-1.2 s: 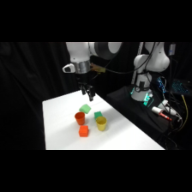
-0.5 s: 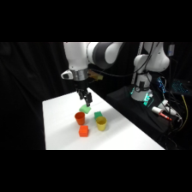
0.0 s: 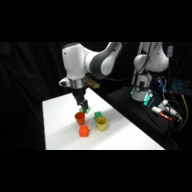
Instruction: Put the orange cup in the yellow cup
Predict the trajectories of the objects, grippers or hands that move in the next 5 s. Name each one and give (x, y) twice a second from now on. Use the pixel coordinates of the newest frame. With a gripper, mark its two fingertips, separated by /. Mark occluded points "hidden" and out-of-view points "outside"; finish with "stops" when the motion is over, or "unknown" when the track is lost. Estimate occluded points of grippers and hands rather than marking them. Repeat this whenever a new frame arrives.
orange cup: (80, 118) (80, 118) (80, 118) (80, 118) (80, 118) (79, 120) (77, 121) (76, 119) (76, 115) (81, 113) (88, 113)
orange cube: (84, 131) (84, 131) (84, 131) (84, 131) (84, 131) (85, 129) (85, 127) stops
robot gripper: (79, 105)/(84, 112) (77, 109)/(82, 117) (77, 113)/(82, 121) (79, 116)/(83, 124) (80, 119)/(83, 125) (80, 122)/(81, 124) (79, 123)/(80, 124) (78, 121)/(79, 122) (79, 117)/(79, 118) (84, 115)/(84, 116) (91, 115)/(92, 116)

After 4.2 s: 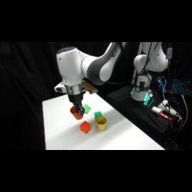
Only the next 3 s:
orange cup: (77, 113) (84, 113) (91, 113) (98, 114) (99, 116) (101, 121) (101, 121)
robot gripper: (79, 115)/(80, 116) (87, 115)/(87, 116) (95, 115)/(95, 116) (102, 115)/(103, 116) (103, 117)/(104, 118) (102, 116)/(106, 120) (99, 113)/(108, 121)

